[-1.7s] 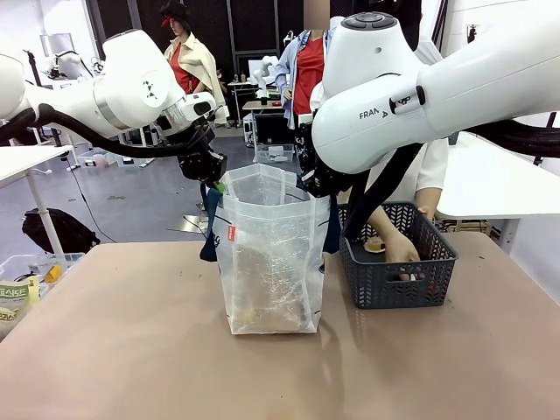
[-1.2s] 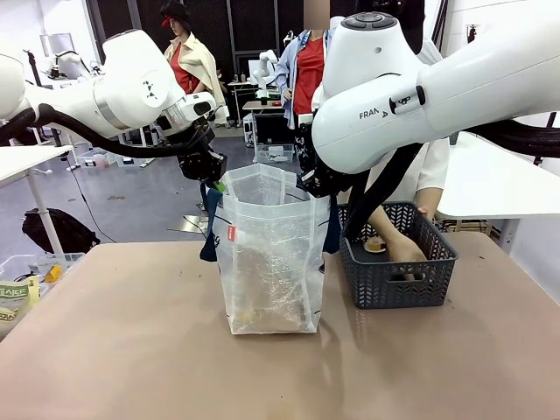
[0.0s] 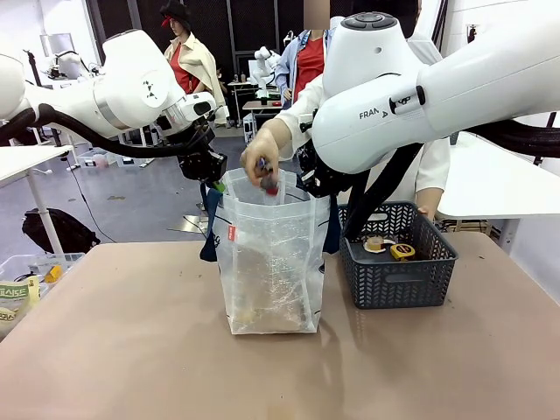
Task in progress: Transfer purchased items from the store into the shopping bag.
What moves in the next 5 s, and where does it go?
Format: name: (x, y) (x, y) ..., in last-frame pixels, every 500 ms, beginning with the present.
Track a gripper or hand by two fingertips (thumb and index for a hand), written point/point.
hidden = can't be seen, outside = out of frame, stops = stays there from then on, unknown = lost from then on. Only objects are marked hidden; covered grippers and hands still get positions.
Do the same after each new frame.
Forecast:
yellow tape measure: (403, 253) (403, 253) (403, 253) (403, 253) (403, 254) (401, 255) (398, 255) hidden (262, 188) hidden hidden
hand on the left: (275, 179)/(261, 185) (300, 171)/(274, 173) (341, 205)/(323, 211) (381, 238)/(373, 248) (395, 242)/(387, 251) (401, 244)/(395, 252) (369, 214)/(363, 223) (302, 172)/(287, 181) (290, 196)/(268, 206) (313, 212)/(303, 226) (335, 228)/(338, 246)
robot's left gripper: (222, 192)/(221, 192) (222, 192)/(221, 192) (222, 192)/(221, 192) (222, 192)/(221, 192) (222, 192)/(221, 192) (222, 192)/(221, 192) (222, 192)/(221, 192) (222, 192)/(221, 192) (222, 192)/(221, 192) (223, 192)/(223, 192) (256, 186)/(255, 186)
robot's right gripper: (325, 205)/(324, 205) (325, 205)/(324, 205) (325, 205)/(324, 205) (325, 205)/(324, 205) (325, 205)/(324, 205) (325, 205)/(324, 205) (325, 205)/(324, 205) (325, 205)/(324, 205) (325, 205)/(324, 205) (325, 205)/(324, 205) (294, 199)/(294, 200)

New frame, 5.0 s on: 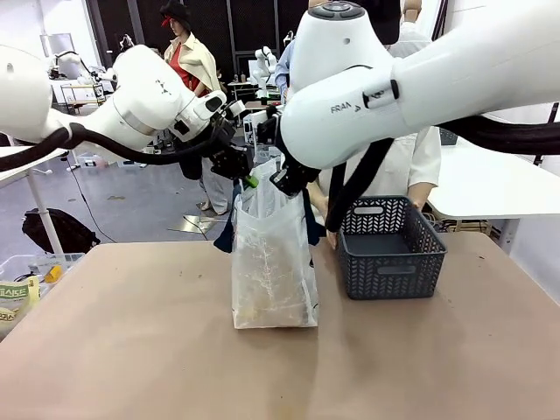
translucent shopping bag with navy handles: (272, 250) (271, 255) (271, 257) (263, 256) (256, 257) (252, 258) stops
dark gray plastic basket: (389, 249) (372, 216) (367, 208) (402, 194) (439, 174) (457, 162) (473, 162) (486, 166) stops
hand on the left: (335, 228)/(338, 246) (326, 197)/(328, 215) (321, 196)/(324, 210) (351, 173)/(362, 192) (392, 155)/(410, 173) (423, 148)/(442, 163) (453, 151)/(470, 165) (471, 155)/(484, 169) (471, 160)/(485, 176) (471, 169)/(483, 180) (471, 170)/(482, 182)
hand on the right: (412, 203)/(421, 219) (396, 180)/(408, 192) (378, 169)/(391, 180) (386, 158)/(406, 162) (409, 147)/(427, 146) outside (426, 145)/(441, 144) (437, 146)/(449, 141) (437, 152)/(448, 149) (437, 157)/(446, 161) (437, 157)/(446, 161)
robot's left gripper: (256, 186)/(255, 186) (264, 187)/(263, 187) (272, 179)/(266, 186) (273, 180)/(268, 188) (274, 180)/(269, 188) (273, 179)/(271, 189) (269, 173)/(270, 184) (273, 179)/(271, 189) (275, 187)/(274, 189) stops
robot's right gripper: (294, 199)/(294, 200) (271, 200)/(271, 200) (267, 203)/(267, 203) (257, 207)/(256, 207) (244, 213)/(243, 213) (242, 212)/(242, 212) (241, 212)/(241, 212) (240, 212)/(240, 213) (242, 212)/(241, 212) (241, 211)/(241, 212) (241, 192)/(234, 202)

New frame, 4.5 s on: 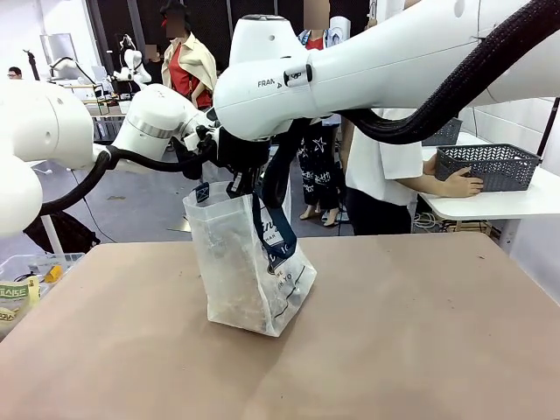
translucent shopping bag with navy handles: (249, 259) (251, 260) (251, 260) (252, 260) (254, 260) (254, 260) (254, 260) (253, 258) (250, 255) (233, 242) (189, 236)
dark gray plastic basket: (430, 130) (430, 130) (430, 130) (430, 130) (430, 130) (430, 130) (432, 132) (442, 138) (458, 147) (461, 152) (461, 153)
hand on the right: (437, 157)/(446, 161) (437, 157)/(446, 161) (437, 157)/(446, 161) (437, 157)/(446, 161) outside (432, 126)/(435, 118) outside (434, 132)/(437, 125) (446, 137)/(450, 130) (452, 144)/(454, 139) (436, 157)/(439, 152)
robot's left gripper: (274, 190)/(274, 190) (274, 191)/(274, 191) (274, 191)/(274, 192) (274, 192)/(274, 192) (276, 196)/(276, 196) (277, 199)/(277, 199) (277, 200)/(277, 200) (278, 201)/(277, 202) (267, 192)/(267, 193) (233, 176)/(233, 176) (184, 169)/(184, 169)
robot's right gripper: (241, 211)/(241, 212) (241, 192)/(234, 202) (273, 158)/(250, 179) (349, 138)/(314, 152) (445, 144)/(402, 144) (495, 195)/(450, 183) (502, 210)/(458, 194) stops

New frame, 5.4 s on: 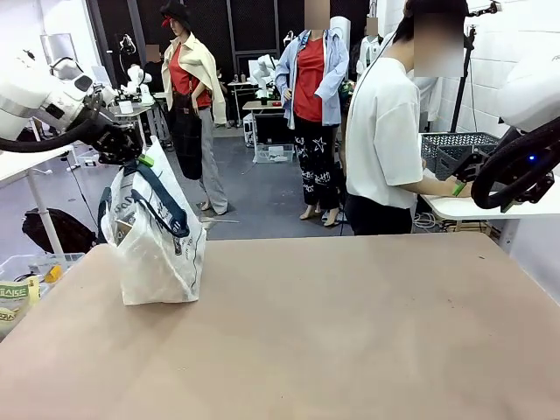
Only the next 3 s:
translucent shopping bag with navy handles: (155, 230) (150, 229) (124, 223) (85, 219) (78, 226) stops
hand on the right: (423, 167)/(426, 162) (423, 170)/(428, 166) (423, 173)/(429, 168) (423, 173)/(430, 169) (425, 174)/(430, 169) (427, 175)/(433, 170) (430, 177)/(435, 172)
robot's left gripper: (153, 166)/(152, 166) (153, 168)/(153, 168) (115, 158)/(115, 158) (75, 154)/(75, 154) (69, 158)/(68, 159) (76, 136)/(63, 147) (116, 125)/(92, 140)

